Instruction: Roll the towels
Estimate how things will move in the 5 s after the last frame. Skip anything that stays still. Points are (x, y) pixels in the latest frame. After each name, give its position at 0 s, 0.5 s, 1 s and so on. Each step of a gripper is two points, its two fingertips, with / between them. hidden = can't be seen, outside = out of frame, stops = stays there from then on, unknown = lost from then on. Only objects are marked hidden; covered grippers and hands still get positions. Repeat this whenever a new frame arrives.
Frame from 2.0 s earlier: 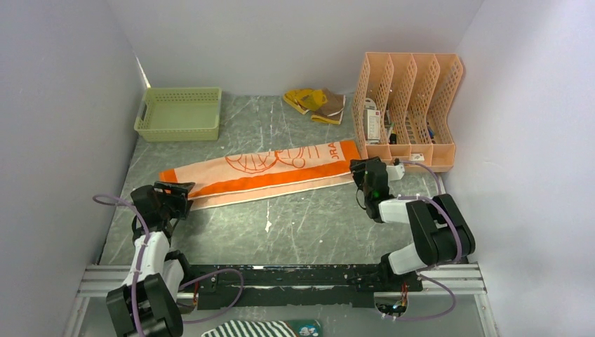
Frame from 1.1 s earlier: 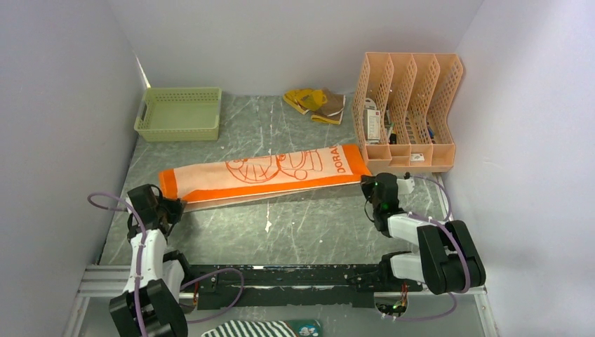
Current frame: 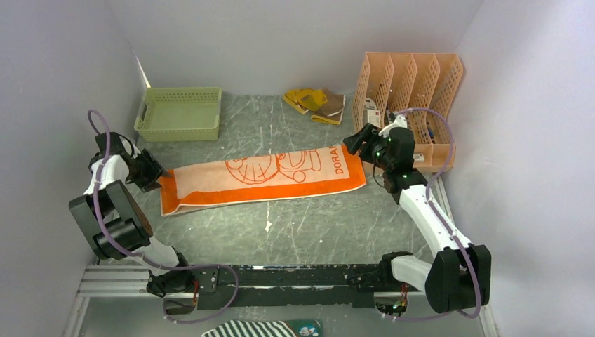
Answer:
orange and peach towel: (263, 179) (263, 179) (263, 179) (248, 179) (232, 178) (255, 174) (277, 172) (282, 174) stops
robot's left gripper: (161, 186)/(170, 176) (150, 193)/(163, 184) (160, 195)/(169, 188) (160, 190)/(160, 190) (122, 178)/(122, 178) (227, 149)/(227, 149) (313, 149)/(313, 149) (312, 159)/(312, 159) (326, 157)/(329, 156) (287, 143)/(300, 133) (253, 172)/(264, 164)
robot's right gripper: (345, 140)/(359, 145) (321, 162)/(334, 162) (316, 165)/(329, 163) (317, 172)/(330, 170) (318, 176)/(331, 174) (318, 174)/(332, 172) (337, 164)/(354, 164) (341, 166)/(358, 167) (342, 166)/(359, 167) (326, 155)/(342, 155) (291, 164)/(302, 164)

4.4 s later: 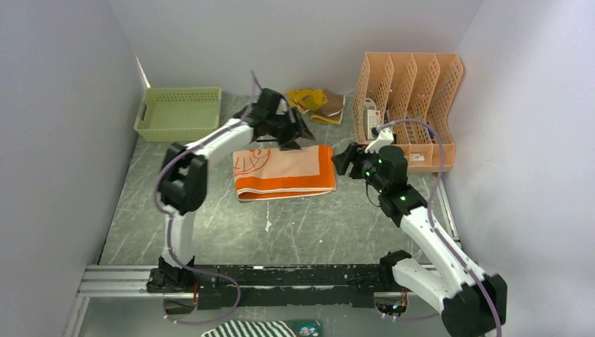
robot's left gripper: (301, 147)/(314, 138) (256, 173)/(267, 164) (237, 178)/(246, 167) (221, 178)/(235, 167) (258, 153)/(258, 153) (247, 162)/(255, 151) (248, 161)/(256, 152) (247, 183)/(255, 171) (234, 184)/(240, 171) (199, 144)/(216, 133) (228, 175)/(243, 169)
robot's right gripper: (333, 157)/(349, 157) (293, 162)/(304, 162) (302, 160)/(313, 162) (304, 157)/(315, 158) (289, 152)/(301, 150) (289, 156)/(304, 156) (283, 163)/(300, 159) (281, 171)/(298, 167) (293, 183)/(312, 180) (304, 157)/(324, 151) (309, 145)/(329, 145)

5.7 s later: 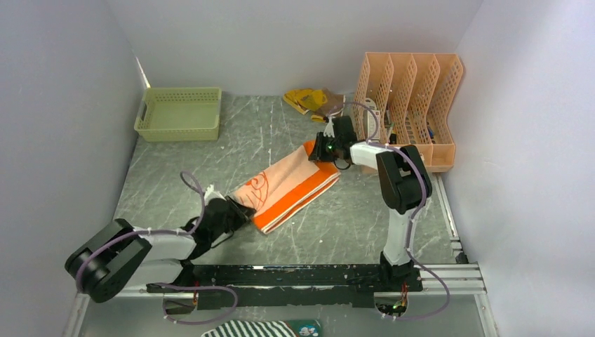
orange and peach towel: (286, 187) (290, 176) (289, 168) (283, 168) stops
robot's left gripper: (253, 209)/(254, 208) (269, 200)/(281, 188) (248, 181)/(267, 173) (229, 188)/(247, 180) (231, 188)/(247, 181) (233, 193)/(248, 186) (235, 194)/(250, 188) (235, 183)/(249, 178) (246, 191)/(252, 189) (253, 191)/(259, 188) (251, 189)/(255, 186)
robot's right gripper: (310, 158)/(313, 159) (300, 141)/(303, 140) (272, 139)/(279, 134) (279, 138)/(293, 122) (283, 214)/(287, 192) (273, 213)/(275, 195) (273, 208)/(273, 204) (267, 205)/(267, 205) (265, 198)/(265, 198) (266, 199)/(267, 199) (269, 193)/(273, 190)

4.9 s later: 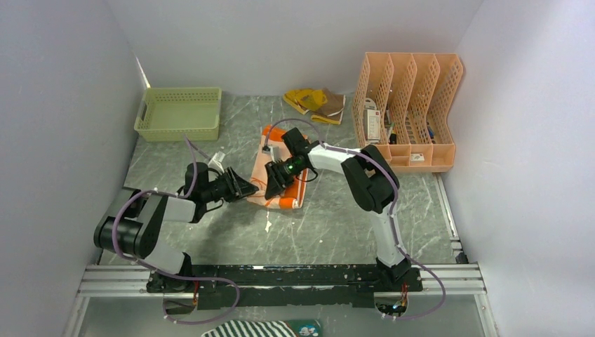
orange and peach towel: (281, 169) (281, 169) (281, 167) (281, 167) (280, 165) (276, 176) (272, 186) (272, 185) stops
robot's left gripper: (254, 190)/(257, 188) (254, 191)/(258, 188) (255, 189)/(259, 187) (255, 189)/(259, 187) (255, 187)/(259, 186) (236, 171)/(243, 168) (238, 185)/(245, 182) (246, 199)/(251, 195) (247, 196)/(252, 192) stops
robot's right gripper: (267, 197)/(270, 196) (268, 187)/(275, 175) (265, 211)/(267, 197) (270, 210)/(272, 198) (272, 198)/(273, 195) (268, 200)/(268, 199) (259, 206)/(260, 206) (262, 203)/(262, 203) (263, 187)/(275, 174) (255, 192)/(272, 169) (262, 217)/(270, 190)

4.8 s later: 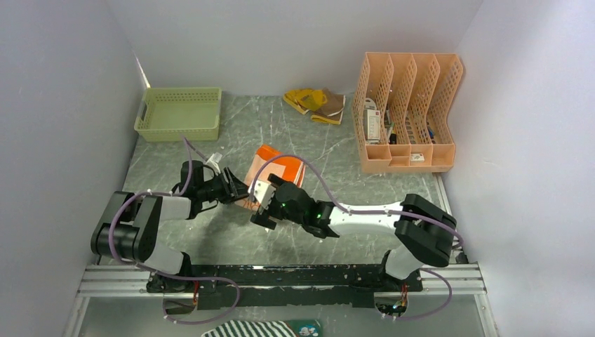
robot's left gripper: (247, 194)/(253, 190) (248, 191)/(254, 187) (245, 176)/(252, 172) (241, 167)/(248, 164) (245, 174)/(253, 171) (253, 183)/(259, 180) (256, 184)/(262, 180) (258, 181)/(264, 178) (259, 178)/(266, 175) (243, 157)/(251, 153) (247, 175)/(255, 171)
robot's right gripper: (258, 213)/(269, 186) (263, 214)/(269, 188) (271, 204)/(277, 191) (274, 183)/(280, 177) (266, 190)/(271, 187) (264, 199)/(268, 198) (259, 204)/(275, 186) (263, 203)/(278, 179) (264, 199)/(272, 185) (268, 188)/(271, 185) (264, 190)/(266, 189)

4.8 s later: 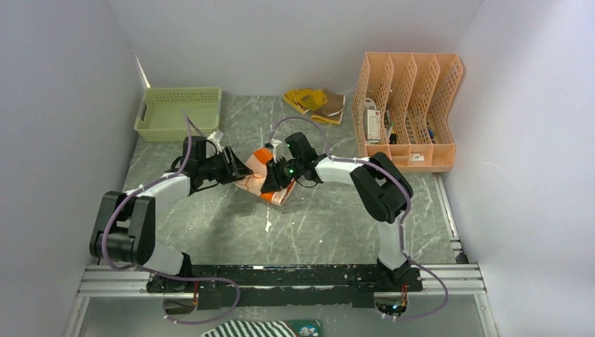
orange and peach towel: (266, 178) (266, 175) (266, 174) (268, 167) (267, 161) (265, 162) (264, 163) (264, 162) (265, 161) stops
robot's left gripper: (245, 176)/(252, 172) (254, 166)/(261, 162) (259, 161)/(266, 158) (253, 157)/(261, 154) (224, 146)/(235, 142) (232, 185)/(244, 178) (243, 173)/(254, 164) (248, 161)/(259, 152) (250, 156)/(262, 149) (246, 155)/(259, 148) (229, 173)/(242, 165)
robot's right gripper: (262, 191)/(265, 189) (265, 190)/(276, 181) (255, 193)/(269, 171) (262, 185)/(272, 169) (262, 164)/(271, 155) (264, 160)/(271, 158) (263, 166)/(268, 166) (259, 162)/(272, 155) (261, 164)/(275, 148) (264, 164)/(276, 153) (268, 168)/(277, 165)

